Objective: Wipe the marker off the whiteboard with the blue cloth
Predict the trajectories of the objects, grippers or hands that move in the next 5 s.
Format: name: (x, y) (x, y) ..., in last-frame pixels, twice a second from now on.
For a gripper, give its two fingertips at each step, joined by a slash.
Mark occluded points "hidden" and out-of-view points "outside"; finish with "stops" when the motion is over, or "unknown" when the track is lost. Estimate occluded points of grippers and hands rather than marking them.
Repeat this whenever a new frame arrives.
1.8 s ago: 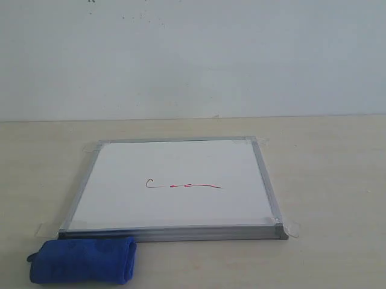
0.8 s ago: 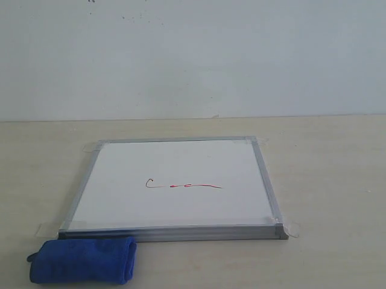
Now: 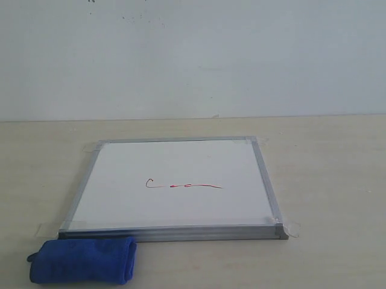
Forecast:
robot's right gripper: outside (285, 127)/(286, 127) (265, 142)/(265, 142) (278, 125)/(278, 126) outside outside outside (175, 245)/(199, 201) (75, 265)/(97, 208) (50, 281)/(69, 228) (62, 288)/(80, 240)

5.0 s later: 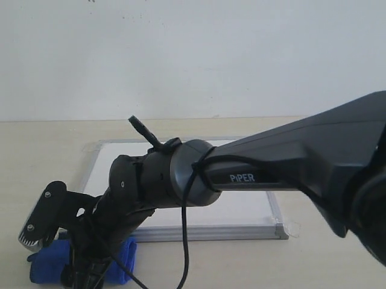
blue cloth: (83, 261) (82, 261) (82, 262) (98, 235) (137, 166) (152, 158) (160, 164) (161, 172) (180, 169) (152, 181) (180, 166)
robot's right gripper: (62, 288)/(80, 240) outside/(86, 242) (72, 284)/(84, 252) (78, 281)/(85, 264) (108, 184)/(118, 169) (169, 144)/(179, 135) (151, 157)/(161, 149) (152, 176)/(162, 169) (139, 189)/(149, 182) (156, 185)/(164, 176) (169, 172)/(177, 164)

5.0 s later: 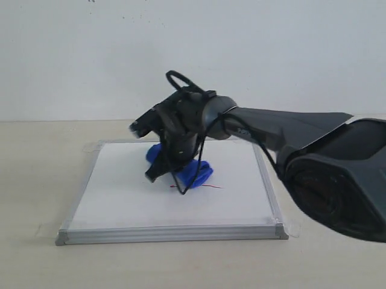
blue cloth: (180, 166) (155, 179) (174, 171) (163, 173) (148, 183) (161, 186) (196, 176) (198, 178) (201, 180) (207, 180) (191, 185)
robot's right gripper: (169, 172)/(177, 164) (149, 188)/(156, 179) (178, 173)/(186, 165) (146, 191)/(153, 180) (182, 172)/(190, 164) (156, 194)/(165, 185) (191, 185)/(200, 177) (206, 178)/(215, 170) (206, 182)/(214, 175) (201, 186)/(209, 178) (195, 190)/(203, 183)

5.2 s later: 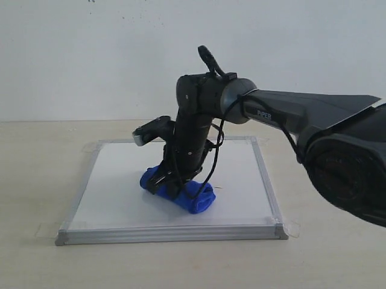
blue cloth: (178, 189) (222, 175) (234, 173) (259, 171) (203, 189) (194, 180) (196, 176) (189, 178) (167, 179) (158, 183) (160, 188)
robot's right gripper: (165, 200)/(174, 193) (222, 184)/(231, 178) (187, 200)/(195, 190) (236, 174)/(246, 167) (190, 196)/(198, 187) (188, 180)/(196, 173) (122, 207)/(132, 199) (194, 175)/(202, 167) (147, 187)/(157, 180) (102, 207)/(113, 199) (143, 194)/(152, 186)

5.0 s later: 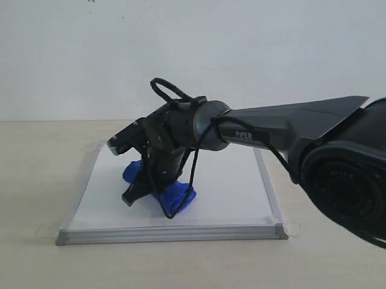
blue cloth: (160, 188) (204, 176) (121, 207) (181, 182) (179, 183) (243, 174) (306, 182) (294, 192) (296, 190) stops
robot's right gripper: (147, 192)/(156, 184) (193, 181)/(201, 174) (111, 217)/(121, 207) (171, 189)/(179, 181) (193, 180)/(202, 172) (228, 169)/(238, 162) (290, 176)/(303, 173) (279, 189)/(292, 187) (278, 187)/(296, 184) (271, 171)/(300, 167) (286, 172)/(287, 171)

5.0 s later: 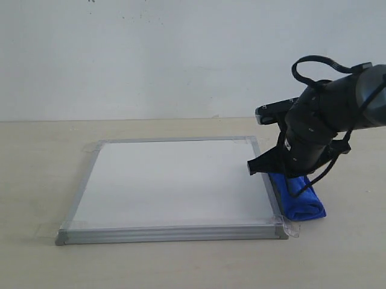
robot's right gripper: (286, 172)/(287, 171) (282, 187)/(282, 187) (289, 151)/(289, 151) (286, 179)/(286, 179) (306, 153)/(306, 153) (314, 177)/(314, 177) (314, 178)/(314, 178) (323, 160)/(323, 160) outside outside outside

